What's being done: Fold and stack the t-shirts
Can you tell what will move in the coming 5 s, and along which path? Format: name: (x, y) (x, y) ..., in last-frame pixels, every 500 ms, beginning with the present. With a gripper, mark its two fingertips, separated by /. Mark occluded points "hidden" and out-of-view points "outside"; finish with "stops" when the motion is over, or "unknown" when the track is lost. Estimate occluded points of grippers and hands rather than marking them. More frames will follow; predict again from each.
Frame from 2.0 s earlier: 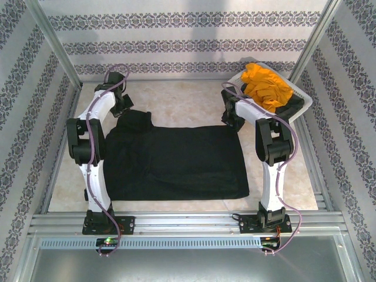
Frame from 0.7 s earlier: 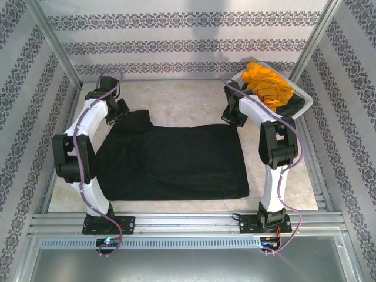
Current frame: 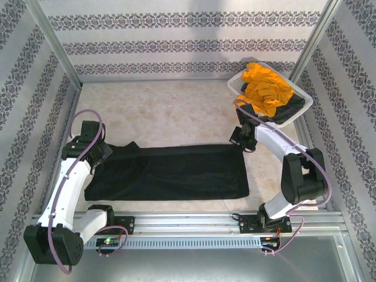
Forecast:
black t-shirt: (169, 173) (169, 175) (169, 175) (169, 175) (169, 176) (169, 176) (169, 176) (168, 172) (168, 154) (167, 143) (167, 143)
robot's left gripper: (100, 154)/(100, 154) (100, 174)/(100, 174) (102, 182)/(102, 182) (107, 190)/(107, 190) (109, 192)/(109, 192) (108, 188)/(109, 188) (108, 172)/(115, 165) (130, 163)/(134, 160) (131, 136)/(135, 133) (129, 141)/(137, 135) (139, 144)/(139, 144)
robot's right gripper: (239, 144)/(239, 144) (240, 157)/(241, 157) (240, 163)/(241, 163) (240, 161)/(246, 164) (236, 158)/(240, 160) (237, 167)/(238, 168) (234, 160)/(236, 161) (226, 159)/(228, 160) (222, 129)/(223, 130) (218, 128)/(222, 130) (216, 131)/(220, 133)

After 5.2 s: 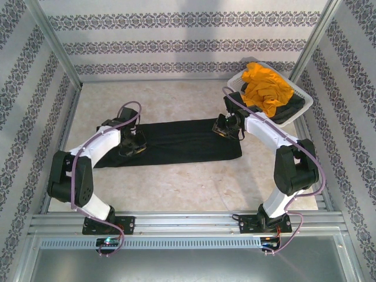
black t-shirt: (167, 143) (167, 147) (166, 148) (166, 148) (163, 150) stops
robot's left gripper: (142, 149)/(142, 149) (140, 164)/(148, 159) (107, 161)/(116, 152) (115, 165)/(115, 164) (117, 188)/(124, 184) (135, 158)/(142, 155) (141, 170)/(146, 170) (142, 167)/(149, 166) (147, 172)/(151, 172) (156, 161)/(156, 161) (144, 165)/(154, 163)
robot's right gripper: (216, 131)/(220, 133) (217, 136)/(221, 138) (212, 137)/(216, 139) (209, 137)/(213, 139) (208, 135)/(212, 138) (207, 135)/(211, 137) (209, 137)/(213, 139) (209, 137)/(213, 139) (209, 137)/(213, 140) (209, 137)/(213, 140) (217, 140)/(220, 142)

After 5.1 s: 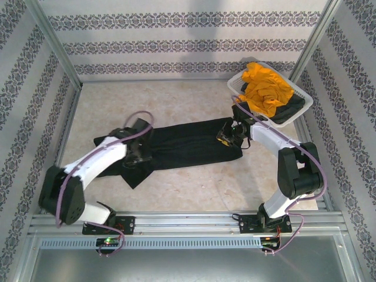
black t-shirt: (163, 150) (163, 150) (163, 150) (164, 150) (166, 149) (166, 149) (166, 148) (179, 144) (184, 141) (186, 138) (186, 138)
robot's left gripper: (137, 160)/(146, 158) (110, 170)/(117, 163) (114, 164)/(116, 161) (112, 157)/(112, 157) (104, 141)/(104, 141) (96, 144)/(105, 140) (123, 173)/(127, 169) (125, 145)/(128, 142) (156, 110)/(160, 107) (159, 114)/(168, 107) (155, 185)/(166, 180)
robot's right gripper: (219, 139)/(222, 142) (210, 138)/(213, 141) (203, 134)/(207, 138) (202, 133)/(206, 137) (205, 132)/(208, 136) (211, 129)/(214, 131) (215, 126)/(218, 127) (224, 151)/(225, 151) (206, 177)/(207, 177) (208, 164)/(214, 167) (213, 182)/(220, 185)

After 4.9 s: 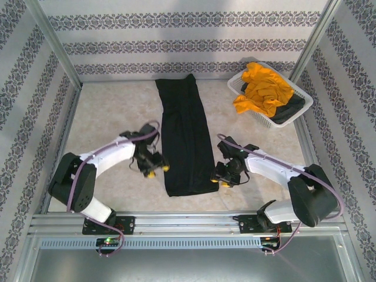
black t-shirt: (186, 138) (186, 138) (184, 143) (183, 135) (181, 126) (180, 119) (180, 119) (181, 119) (182, 118) (183, 121) (184, 125)
robot's left gripper: (155, 174)/(166, 168) (165, 193)/(174, 190) (166, 200)/(167, 200) (168, 183)/(168, 183) (161, 128)/(161, 128) (153, 132)/(159, 123) (159, 164)/(164, 154) (167, 153)/(168, 150) (163, 151)/(163, 151) (160, 162)/(160, 162) (164, 119)/(164, 119)
robot's right gripper: (214, 181)/(222, 184) (211, 186)/(212, 186) (212, 191)/(212, 191) (211, 178)/(212, 178) (200, 119)/(200, 119) (199, 114)/(208, 119) (204, 146)/(213, 152) (202, 144)/(203, 145) (204, 149)/(204, 149) (209, 165)/(209, 165) (206, 119)/(207, 119)

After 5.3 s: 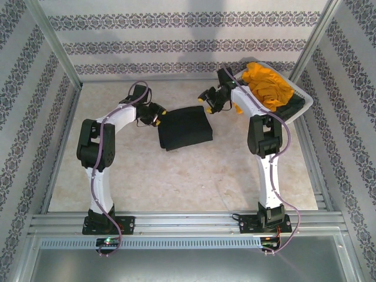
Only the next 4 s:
black t-shirt: (184, 127) (174, 122) (164, 117) (154, 112) (108, 102) stops
robot's left gripper: (160, 120)/(164, 113) (185, 143)/(192, 133) (192, 145)/(194, 135) (165, 126)/(165, 126) (115, 114)/(115, 114) (107, 122)/(114, 110) (94, 123)/(109, 106) (98, 150)/(119, 144) (104, 145)/(123, 142)
robot's right gripper: (200, 101)/(206, 109) (214, 107)/(222, 116) (223, 123)/(230, 133) (224, 125)/(231, 134) (219, 125)/(226, 134) (213, 117)/(221, 128) (245, 107)/(262, 119) (249, 138)/(270, 141) (248, 132)/(267, 135)

